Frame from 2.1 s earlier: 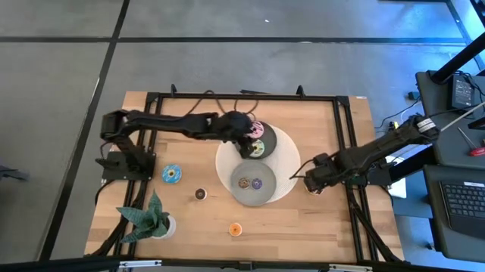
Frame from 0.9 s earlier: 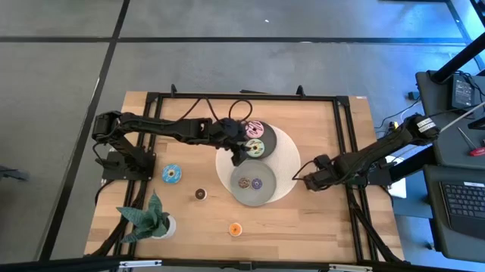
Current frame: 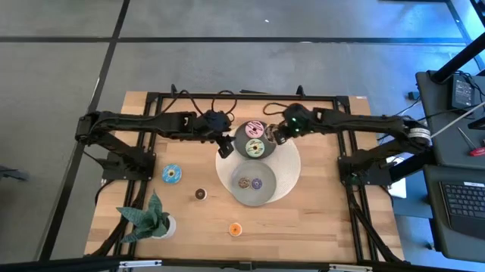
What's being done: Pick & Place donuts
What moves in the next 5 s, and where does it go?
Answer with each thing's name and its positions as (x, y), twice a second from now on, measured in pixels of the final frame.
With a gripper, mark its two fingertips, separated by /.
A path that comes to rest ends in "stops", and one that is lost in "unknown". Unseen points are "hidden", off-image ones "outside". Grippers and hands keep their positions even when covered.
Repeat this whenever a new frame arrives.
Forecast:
chocolate drizzled donut: (273, 134) (267, 139) stops
blue frosted donut: (171, 174) (171, 174) (171, 174) (171, 174) (171, 174) (171, 174) (171, 174) (171, 174) (171, 173) (193, 160) (229, 144)
robot's left gripper: (231, 130)/(235, 138) (222, 132)/(227, 140) (222, 132)/(227, 140) (218, 134)/(222, 142) (183, 145)/(189, 152) (166, 161)/(172, 166) (167, 165)/(172, 169) (166, 169)/(171, 172) (167, 169)/(169, 171) (185, 152)/(186, 153) (231, 134)/(231, 135)
robot's right gripper: (279, 133)/(280, 132) (269, 140)/(271, 139) (269, 140)/(271, 138) (267, 139)/(275, 135) (269, 128)/(277, 123) stops

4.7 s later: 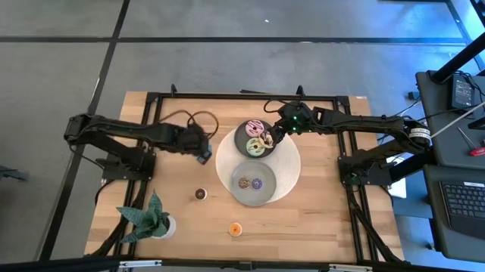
blue frosted donut: (203, 153) (242, 139) stops
robot's left gripper: (199, 145)/(199, 145) (238, 134)/(239, 135) (241, 134)/(242, 135) (241, 134)/(241, 134) (240, 134)/(242, 136) (239, 131)/(243, 135) (219, 151)/(221, 157) (204, 181)/(207, 186) (198, 186)/(202, 191) (197, 190)/(200, 195) (207, 191)/(208, 192)
robot's right gripper: (268, 129)/(275, 124) (268, 129)/(276, 123) (269, 129)/(277, 124) (269, 129)/(277, 124) (269, 129)/(277, 124) (269, 130)/(277, 124) (271, 133)/(278, 128) (269, 139)/(276, 133) stops

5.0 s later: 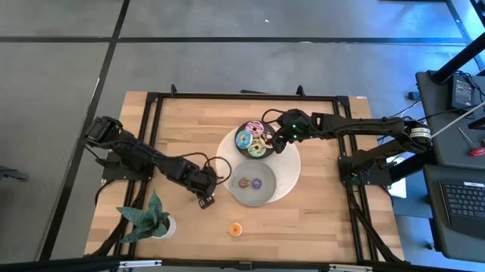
small dark brown donut: (208, 192) (236, 165) (250, 169) stops
robot's left gripper: (207, 191)/(208, 192) (235, 164)/(236, 165) (249, 167)/(249, 168) (251, 168)/(251, 170) (253, 172)/(253, 174) (252, 169)/(253, 170) (250, 169)/(251, 170) (248, 167)/(250, 173) (248, 167)/(250, 174) (248, 165)/(251, 171) (248, 181)/(247, 190)
robot's right gripper: (269, 140)/(275, 134) (269, 141)/(276, 135) (276, 145)/(284, 139) (282, 152)/(290, 146) stops

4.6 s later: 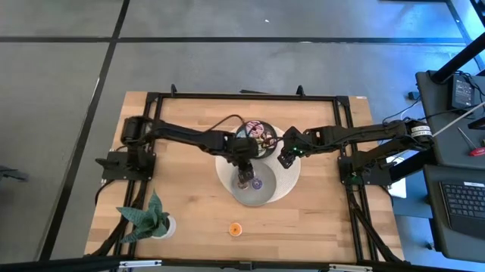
robot's left gripper: (250, 163)/(252, 170) (246, 187)/(245, 196) (241, 204)/(239, 213) (240, 229)/(237, 239) (237, 231)/(235, 239) (237, 232)/(236, 240) (235, 232)/(234, 238) (234, 233)/(234, 235) (246, 208)/(246, 209) (250, 196)/(250, 198) (251, 195)/(251, 197)

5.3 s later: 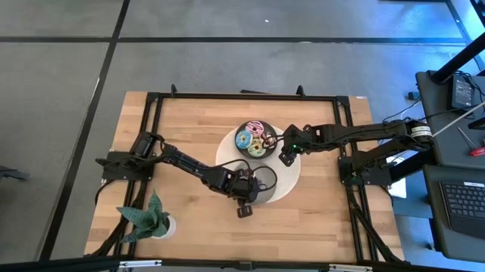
robot's left gripper: (251, 196)/(252, 197) (251, 194)/(252, 198) (251, 192)/(252, 199) (250, 193)/(252, 200) (251, 190)/(253, 197) (253, 192)/(254, 200) (252, 189)/(254, 197) (252, 190)/(254, 197) (249, 179)/(251, 186) (231, 167)/(230, 177) (202, 150)/(201, 158)
robot's right gripper: (283, 150)/(291, 142) (283, 150)/(291, 142) (283, 150)/(291, 142) (283, 150)/(291, 142) (280, 159)/(287, 151) (275, 186)/(280, 175) (271, 200)/(275, 188) (268, 202)/(270, 190) (268, 202)/(270, 190) (281, 198)/(280, 186) (301, 179)/(298, 169)

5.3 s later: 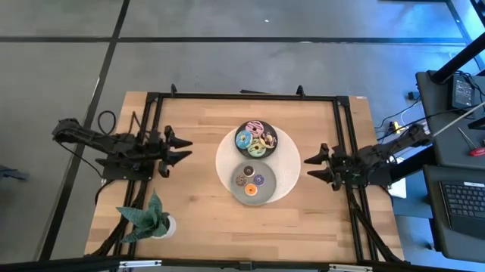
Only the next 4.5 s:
robot's left gripper: (194, 144)/(193, 152) (184, 144)/(182, 151) (188, 140)/(188, 147) (189, 137)/(189, 144) stops
robot's right gripper: (307, 173)/(304, 162) (310, 167)/(308, 156) (308, 162)/(306, 151) (307, 158)/(306, 147) stops

